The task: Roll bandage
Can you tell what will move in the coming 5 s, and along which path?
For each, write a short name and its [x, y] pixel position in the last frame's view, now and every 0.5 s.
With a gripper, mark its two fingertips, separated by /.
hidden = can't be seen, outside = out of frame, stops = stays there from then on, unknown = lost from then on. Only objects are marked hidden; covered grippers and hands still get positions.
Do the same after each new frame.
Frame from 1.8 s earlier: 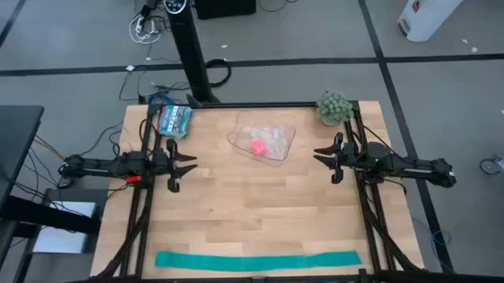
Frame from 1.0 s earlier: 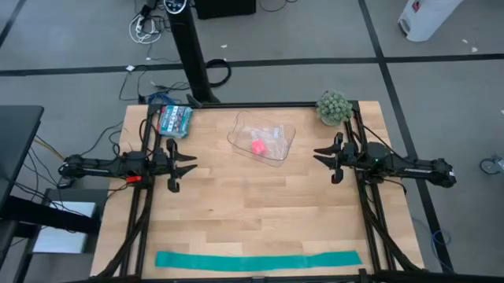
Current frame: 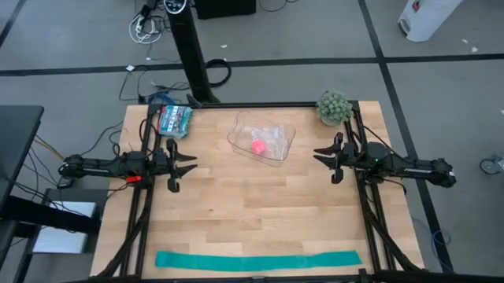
robot's left gripper: [197, 159]/[198, 166] [197, 159]/[198, 166] [197, 159]/[198, 166] [197, 161]/[197, 167] [200, 162]/[200, 169] [213, 174]/[213, 182] [213, 189]/[213, 197] [207, 197]/[208, 206] [206, 197]/[207, 205] [205, 190]/[207, 198] [205, 187]/[207, 195]
robot's right gripper: [313, 155]/[314, 151] [313, 155]/[314, 151] [313, 155]/[314, 151] [317, 150]/[317, 146] [315, 160]/[313, 156] [294, 181]/[292, 175] [265, 186]/[265, 181] [252, 198]/[251, 193] [242, 213]/[240, 208] [252, 236]/[249, 232] [270, 260]/[267, 256]

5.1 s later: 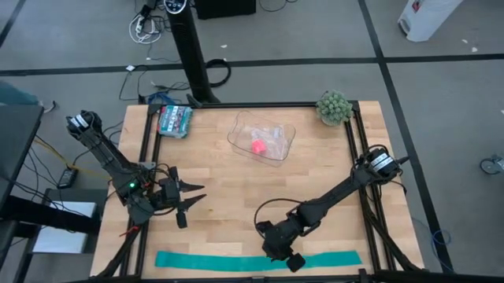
teal bandage strip: [258, 263] [263, 259] [268, 256] [273, 253] [288, 243] [299, 240] stops
robot's left gripper: [205, 187]/[207, 195] [206, 190]/[207, 197] [207, 191]/[208, 198] [207, 191]/[208, 198] [207, 191]/[208, 198] [207, 191]/[208, 198] [207, 191]/[208, 198] [207, 190]/[208, 198] [213, 185]/[216, 192] [216, 190]/[218, 197] [216, 191]/[218, 198]
robot's right gripper: [273, 263]/[270, 259] [281, 265]/[279, 262] [288, 258]/[286, 256] [299, 241]/[298, 240] [318, 223]/[317, 221] [307, 223]/[307, 221] [267, 245]/[266, 243] [257, 252]/[252, 239] [248, 254]/[242, 238] [244, 255]/[238, 237] [247, 253]/[243, 236]

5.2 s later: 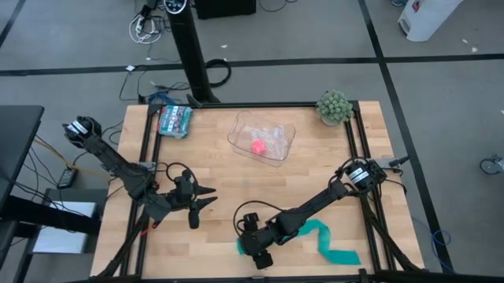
teal bandage strip: [301, 240] [300, 240] [299, 240] [299, 240] [299, 239] [300, 237] [298, 235] [294, 233] [293, 228] stops
robot's left gripper: [216, 191]/[218, 198] [216, 191]/[218, 198] [216, 191]/[218, 198] [216, 191]/[218, 199] [216, 191]/[218, 199] [217, 196]/[218, 203] [236, 212]/[237, 220] [251, 197]/[255, 204] [255, 194]/[259, 202] [258, 192]/[261, 196] [256, 196]/[256, 196]
robot's right gripper: [247, 253]/[242, 236] [245, 253]/[241, 236] [243, 255]/[239, 238] [241, 251]/[238, 235] [241, 249]/[238, 237] [243, 238]/[240, 226] [252, 223]/[249, 209] [256, 199]/[255, 185] [251, 195]/[251, 180] [251, 196]/[252, 181] [264, 194]/[264, 179]

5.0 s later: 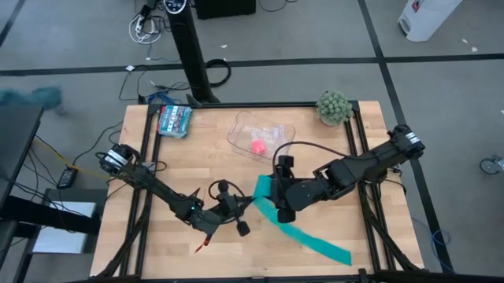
teal bandage strip: [292, 224] [290, 218] [289, 217] [286, 216] [281, 212] [279, 211] [279, 211] [280, 211] [281, 214] [282, 217] [283, 219]
robot's left gripper: [256, 196]/[256, 196] [251, 191]/[251, 191] [251, 193]/[252, 193] [246, 190]/[246, 191] [240, 184]/[241, 184] [242, 188]/[242, 189] [241, 193]/[241, 193] [242, 194]/[242, 194] [246, 190]/[246, 191] stops
robot's right gripper: [264, 194]/[264, 179] [280, 194]/[281, 178] [291, 194]/[291, 179] [295, 196]/[295, 181] [301, 197]/[301, 183] [301, 188]/[302, 175] [303, 184]/[303, 171] [300, 187]/[300, 173] [290, 200]/[288, 185] [285, 210]/[281, 194] [280, 217]/[276, 202]

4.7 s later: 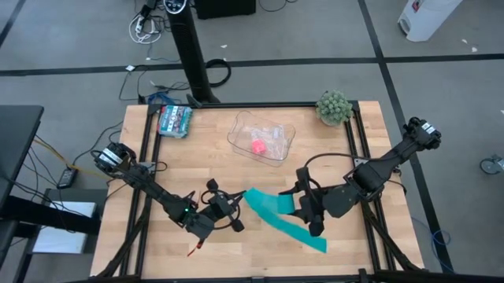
teal bandage strip: [283, 219] [284, 220] [286, 221] [293, 221] [295, 229] [291, 226] [288, 224] [284, 219] [281, 216] stops
robot's left gripper: [246, 191]/[247, 191] [249, 193]/[251, 195] [251, 195]/[255, 206] [254, 198]/[257, 209] [268, 209]/[266, 220] [267, 209]/[264, 221] [253, 191]/[256, 202] [248, 181]/[253, 196] [247, 178]/[252, 191] stops
robot's right gripper: [283, 213]/[280, 197] [279, 217]/[275, 201] [287, 213]/[282, 197] [298, 209]/[292, 193] [293, 233]/[282, 219] [283, 223]/[273, 209] [268, 203]/[264, 188] [257, 193]/[257, 179] [254, 185]/[257, 170] [248, 185]/[252, 172] [248, 186]/[252, 172]

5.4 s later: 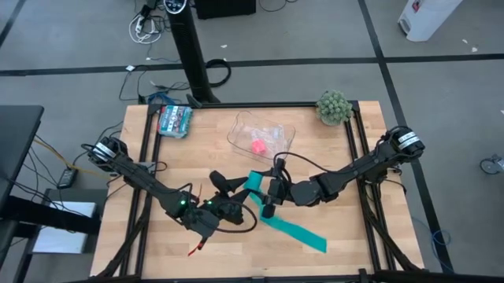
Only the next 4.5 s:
robot's left gripper: [248, 177]/[252, 187] [251, 179]/[252, 185] [250, 179]/[251, 181] [250, 180]/[250, 181] [246, 183]/[247, 184] [247, 200]/[248, 202] [253, 197]/[254, 199] [252, 195]/[252, 197] [254, 189]/[255, 192] [257, 191]/[257, 194]
robot's right gripper: [247, 187]/[251, 173] [248, 187]/[252, 173] [247, 188]/[250, 174] [249, 193]/[253, 176] [263, 195]/[268, 178] [260, 204]/[258, 189] [255, 211]/[251, 196] [254, 207]/[251, 193] [252, 204]/[250, 194] [249, 180]/[249, 180]

